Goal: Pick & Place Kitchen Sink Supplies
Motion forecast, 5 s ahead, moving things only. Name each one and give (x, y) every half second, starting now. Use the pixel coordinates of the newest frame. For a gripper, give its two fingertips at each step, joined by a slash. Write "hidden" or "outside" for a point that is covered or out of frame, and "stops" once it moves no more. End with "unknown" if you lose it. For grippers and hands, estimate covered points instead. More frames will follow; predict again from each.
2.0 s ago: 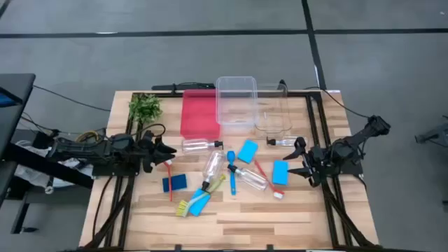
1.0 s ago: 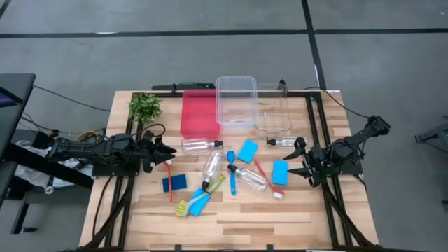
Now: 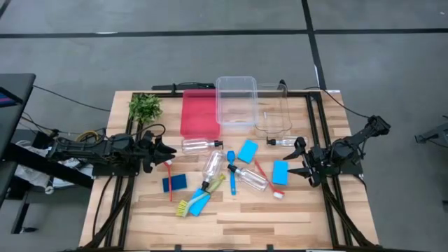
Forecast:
left gripper: (177, 150)/(175, 156) (176, 146)/(175, 151) (176, 141)/(175, 145) (177, 143)/(174, 147) (178, 145)/(174, 150) (182, 147)/(179, 153) (188, 149)/(187, 155) (192, 150)/(191, 156) stops
right gripper: (283, 159)/(287, 171) (283, 159)/(287, 171) (283, 156)/(287, 168) (284, 147)/(287, 158) (285, 137)/(287, 148) (281, 138)/(282, 149) (274, 146)/(273, 158) (274, 153)/(271, 167) (273, 158)/(272, 173) (276, 158)/(275, 173) (284, 151)/(282, 166)

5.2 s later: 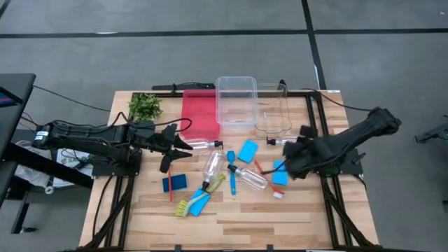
right gripper: (287, 148)/(285, 163) (305, 137)/(304, 154) (303, 139)/(303, 155) (299, 138)/(299, 154) (295, 137)/(295, 154) (290, 136)/(290, 153) (287, 136)/(287, 153) (284, 137)/(285, 153) (283, 140)/(284, 153) (279, 144)/(280, 156) (272, 148)/(272, 159)

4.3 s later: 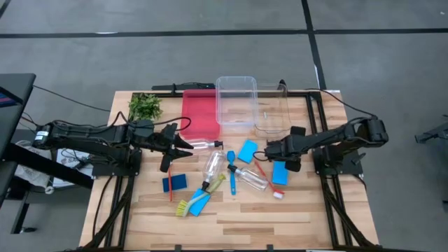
slim clear pump bottle: hidden hidden hidden (260, 159) (259, 159) (257, 159) (255, 159) (254, 159) stops
light blue sponge: (280, 172) (279, 176) (278, 179) (277, 183) stops
red dish brush: (270, 181) (269, 183) (268, 185) (267, 186) (267, 186) (266, 186) stops
left gripper: (194, 148)/(193, 154) (198, 150)/(197, 156) (201, 151)/(200, 158) (205, 153)/(204, 160) (220, 153)/(219, 160) stops
right gripper: (282, 142)/(283, 155) (275, 146)/(275, 158) (267, 150)/(268, 161) (260, 154)/(260, 165) (259, 154)/(259, 165) (257, 154)/(258, 165) (256, 154)/(257, 165) (255, 154)/(256, 165) (255, 155)/(255, 165) stops

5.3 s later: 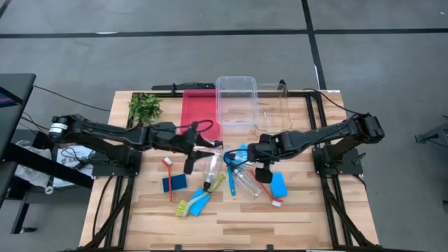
slim clear pump bottle: (244, 157) (228, 146) (211, 134) (207, 130) stops
left gripper: (215, 146)/(215, 153) (199, 132)/(198, 140) (180, 119)/(178, 127) (178, 114)/(179, 123) (183, 116)/(184, 127) (190, 118)/(191, 130) (194, 116)/(197, 130) (195, 115)/(199, 129) (201, 113)/(203, 126) (204, 112)/(206, 125) (207, 113)/(208, 124)
right gripper: (249, 153)/(247, 163) (237, 142)/(234, 153) (223, 136)/(216, 143) (219, 134)/(212, 142) stops

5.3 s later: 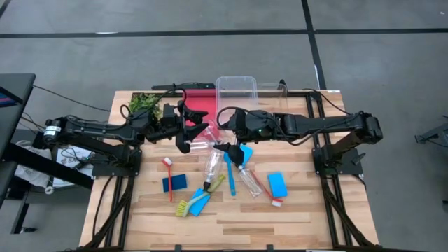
slim clear pump bottle: (206, 130) (206, 130) (205, 131) (205, 132) (205, 132) (203, 144) (190, 155) (173, 165) (173, 167) (174, 167) hidden
light blue sponge: (242, 155) (242, 155) (242, 155) (242, 155) (242, 155) (242, 155) (247, 155) (253, 155) stops
red dish brush: (169, 178) (169, 178) (169, 178) (169, 178) (169, 178) (169, 178) (165, 180) (160, 181) stops
left gripper: (208, 113)/(209, 124) (206, 113)/(207, 122) (204, 113)/(205, 121) (204, 113)/(205, 120) (204, 113)/(205, 121) (204, 113)/(205, 119) (202, 118)/(202, 122) (198, 123)/(198, 125) (191, 148)/(190, 155) (182, 162)/(178, 172) (178, 161)/(172, 173)
right gripper: (218, 134)/(211, 142) (218, 133)/(212, 144) (218, 132)/(213, 145) (218, 131)/(213, 146) (218, 130)/(213, 147) (218, 130)/(213, 150) (218, 130)/(214, 150) (218, 130)/(214, 150) (228, 134)/(225, 154) (235, 137)/(233, 156) (237, 138)/(234, 156)

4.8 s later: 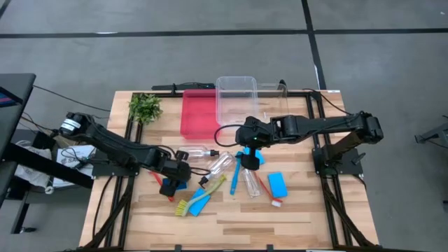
dark blue sponge: (174, 183) (174, 183) (174, 183) (174, 183) (173, 185) (172, 186) (171, 189) (169, 194) stops
red dish brush: (160, 181) (160, 181) (160, 181) (159, 181) (158, 181) (158, 182) (156, 184) (152, 187) stops
left gripper: (179, 162)/(173, 174) (177, 160)/(170, 172) (176, 161)/(169, 174) (175, 162)/(168, 175) (174, 163)/(166, 176) (173, 165)/(165, 177) (172, 168)/(166, 180) (173, 173)/(168, 183) (173, 173)/(169, 183) (175, 173)/(173, 183) (177, 165)/(178, 175)

